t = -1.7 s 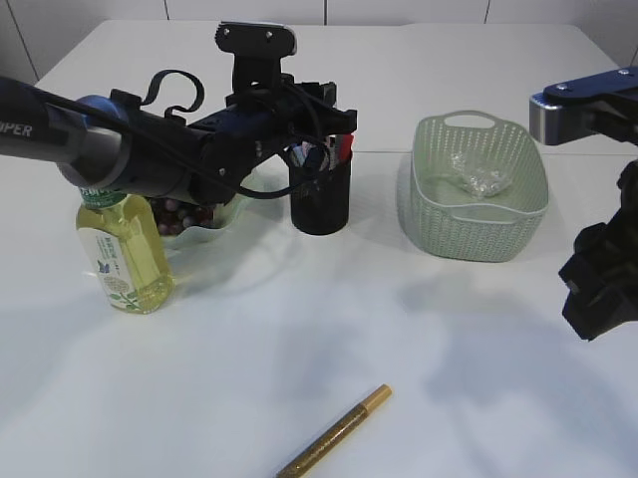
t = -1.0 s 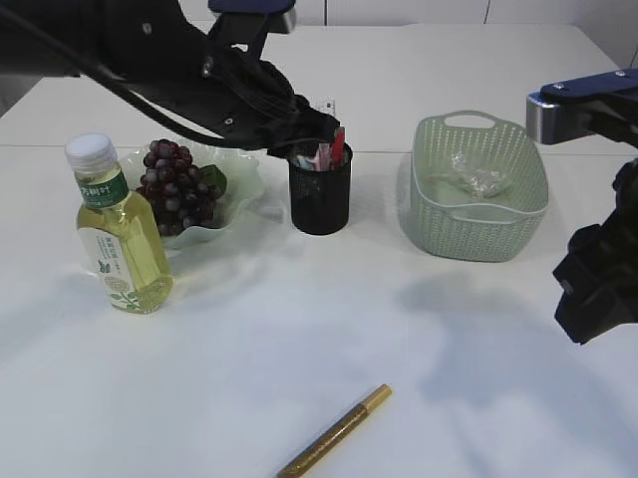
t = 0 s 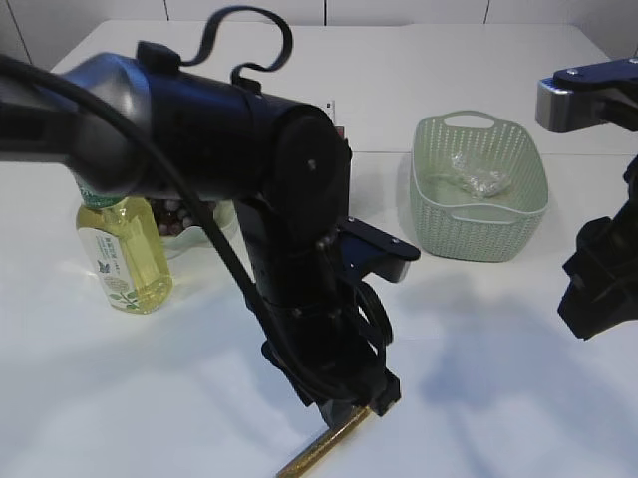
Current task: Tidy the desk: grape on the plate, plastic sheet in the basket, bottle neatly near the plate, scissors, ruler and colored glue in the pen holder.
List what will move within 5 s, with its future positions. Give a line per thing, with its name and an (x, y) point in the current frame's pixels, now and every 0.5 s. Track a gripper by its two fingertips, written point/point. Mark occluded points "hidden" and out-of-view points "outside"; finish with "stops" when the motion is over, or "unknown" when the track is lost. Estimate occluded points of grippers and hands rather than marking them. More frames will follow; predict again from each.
gold glitter glue pen: (332, 434) (332, 434) (332, 434) (332, 434) (332, 434) (332, 435) (336, 439) (338, 441) (335, 446) (354, 353) (342, 248)
robot's left gripper: (333, 414)/(354, 434) (336, 429)/(357, 453) (336, 435)/(356, 459) (340, 439)/(360, 463) (342, 442)/(361, 466) (343, 447)/(364, 470) (343, 453)/(363, 476) (349, 459)/(356, 468) (348, 464)/(355, 472) (364, 391)/(372, 399) (349, 281)/(357, 285)
robot's right gripper: (576, 322)/(617, 301) (584, 314)/(625, 293) (584, 315)/(625, 293) (587, 314)/(628, 292) stops

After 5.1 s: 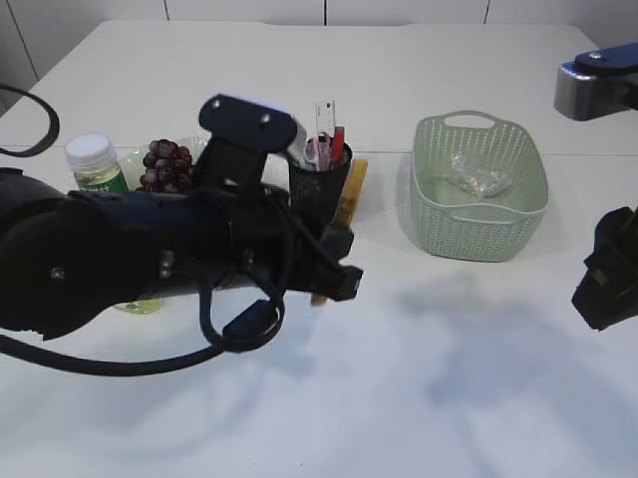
gold glitter glue pen: (339, 232) (337, 181) (336, 131) (326, 106) (322, 116) (326, 172) (327, 180) stops
robot's left gripper: (357, 253)/(366, 257) (343, 112)/(351, 114) (353, 94)/(360, 95) (350, 109)/(357, 111) (346, 118)/(354, 119) (336, 117)/(363, 123) (299, 51)/(333, 56) outside outside (82, 30)/(112, 37) outside
robot's right gripper: (590, 312)/(631, 289) (591, 313)/(631, 289) (599, 309)/outside (608, 305)/outside (608, 305)/outside (605, 306)/outside (593, 260)/(636, 239) (557, 218)/(604, 207) (615, 184)/outside outside outside

